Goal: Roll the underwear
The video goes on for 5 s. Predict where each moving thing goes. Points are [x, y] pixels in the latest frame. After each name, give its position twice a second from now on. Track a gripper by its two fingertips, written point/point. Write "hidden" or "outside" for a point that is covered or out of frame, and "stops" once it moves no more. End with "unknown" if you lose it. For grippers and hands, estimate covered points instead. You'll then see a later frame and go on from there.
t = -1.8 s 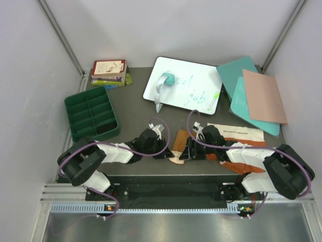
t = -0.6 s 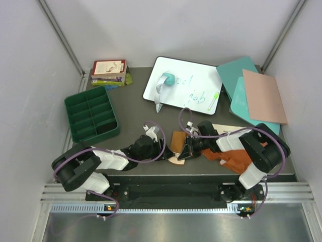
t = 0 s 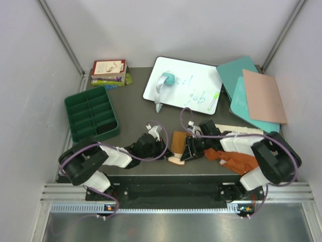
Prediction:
brown underwear with cream waistband: [178, 147] [177, 154] [179, 152] [179, 152] [177, 156] [175, 158] [176, 157] [177, 157] stops
robot's left gripper: [173, 154]/[173, 154] [170, 158]/[170, 158] [169, 159]/[169, 159] [168, 159]/[168, 159] [156, 156]/[163, 154] [156, 150]/[162, 150] [166, 154]/[172, 156] [170, 158]/[174, 160] [173, 159]/[173, 159] stops
robot's right gripper: [181, 160]/[185, 160] [173, 162]/[178, 155] [170, 169]/[175, 161] [171, 166]/[173, 163] [170, 169]/[171, 167] [173, 168]/[173, 167] [174, 166]/[175, 165] [175, 165]/[176, 165] [176, 163]/[177, 163] [179, 156]/[185, 156] [182, 162]/[190, 162]

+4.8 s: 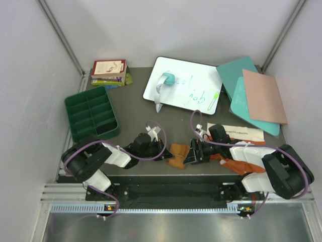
robot's left gripper: [174, 157]/[174, 157] [173, 157]/[173, 157] [170, 158]/[174, 157] [163, 158]/[171, 158] [168, 158]/[172, 158] [170, 158]/[170, 158] [170, 158]/[170, 158] [169, 157]/[169, 157] [166, 156]/[168, 156] [151, 156]/[156, 156] [160, 152]/[165, 154]
robot's right gripper: [183, 162]/[191, 163] [180, 162]/[187, 161] [183, 161]/[184, 161] [182, 161]/[183, 161] [181, 161]/[182, 161] [182, 157]/[188, 157] [170, 163]/[178, 153] [173, 168]/[180, 158] [175, 159]/[176, 158] [174, 160]/[174, 159] [173, 159]/[173, 158]

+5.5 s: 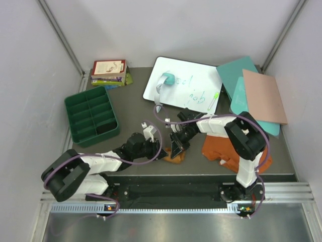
brown underwear with cream waistband: [174, 155] [174, 154] [175, 154] [175, 154] [174, 150] [168, 128] [166, 122] [164, 122] [162, 121] [150, 112] [122, 101]
robot's left gripper: [165, 153]/[168, 154] [169, 149]/[170, 149] [169, 149]/[170, 149] [169, 149]/[170, 149] [160, 141]/[169, 141] [148, 119]/[158, 118] [155, 123]/[162, 121] [156, 120]/[163, 119] [160, 118]/[162, 118] [146, 109]/[149, 107] [113, 100]/[116, 97]
robot's right gripper: [172, 158]/[172, 158] [172, 153]/[178, 151] [175, 142]/[182, 140] [171, 151]/[177, 149] [174, 150]/[174, 150] [169, 122]/[169, 122] [167, 119]/[167, 119] [165, 120]/[165, 120] [165, 119]/[165, 119] [174, 104]/[180, 107] [187, 67]/[197, 69]

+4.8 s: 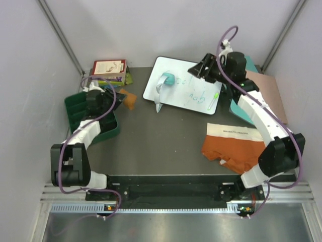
brown underwear with cream waistband: [127, 99] [113, 106] [108, 111] [106, 114] [107, 113] [107, 113] [106, 112] [106, 112] [105, 113] stops
robot's left gripper: [123, 98]/[125, 95] [108, 107]/[110, 104] [102, 114]/[104, 110] [101, 119]/[102, 115] [102, 119]/[102, 114] [104, 120]/[104, 115] [104, 119]/[103, 115] [102, 119]/[102, 115] [102, 122]/[102, 118] [102, 121]/[102, 117] [100, 122]/[100, 114]
robot's right gripper: [188, 71]/[197, 74] [183, 69]/[191, 72] [179, 65]/[187, 68] [178, 65]/[186, 69] [179, 64]/[187, 68] [179, 64]/[188, 68] [180, 62]/[188, 66] [182, 61]/[190, 65] [186, 59]/[194, 63] stops

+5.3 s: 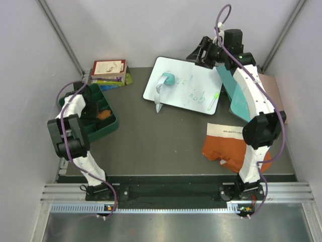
orange underwear with cream waistband: [236, 148] [236, 148] [236, 148] [236, 148] [236, 148] [236, 148] [236, 148] [236, 148] [236, 148] [234, 147] [206, 147]
robot's left gripper: [98, 122]/[99, 113] [95, 124]/[95, 113] [95, 119]/[95, 114] [95, 118]/[96, 116] [94, 119]/[96, 111] [109, 98]/[121, 89] [118, 117]/[131, 111] [118, 116]/[131, 110] [118, 115]/[131, 109] [114, 114]/[129, 109] [111, 113]/[126, 108]
robot's right gripper: [187, 59]/[195, 63] [187, 61]/[194, 65] [186, 62]/[194, 66] [186, 62]/[194, 66] [191, 76]/[200, 79] [194, 125]/[203, 127] [200, 131]/[207, 132] [203, 132]/[209, 133] [206, 133]/[209, 133] [207, 134]/[207, 134] [176, 136]/[176, 136]

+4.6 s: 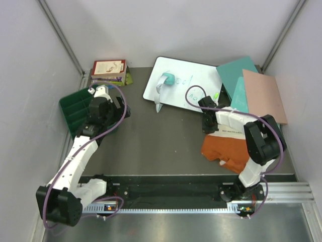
orange underwear with cream waistband: [234, 147] [202, 147] [190, 147] [192, 143] [195, 142] [197, 139] [199, 137] stops
robot's left gripper: [114, 114]/[129, 108] [110, 114]/[126, 108] [116, 115]/[130, 111] [129, 126]/[141, 122] [138, 129]/[150, 125] [140, 130]/[152, 126] [141, 130]/[153, 126] [141, 130]/[153, 126] [146, 131]/[158, 127] [161, 128]/[172, 125] [171, 133]/[179, 131]
robot's right gripper: [207, 133]/[207, 133] [171, 137]/[171, 137] [157, 139]/[157, 139] [171, 131]/[171, 131] [184, 127]/[184, 127] [194, 123]/[194, 123] [196, 112]/[196, 112] [198, 114]/[198, 114] [198, 114]/[203, 114] [199, 120]/[207, 119] [204, 149]/[213, 151]

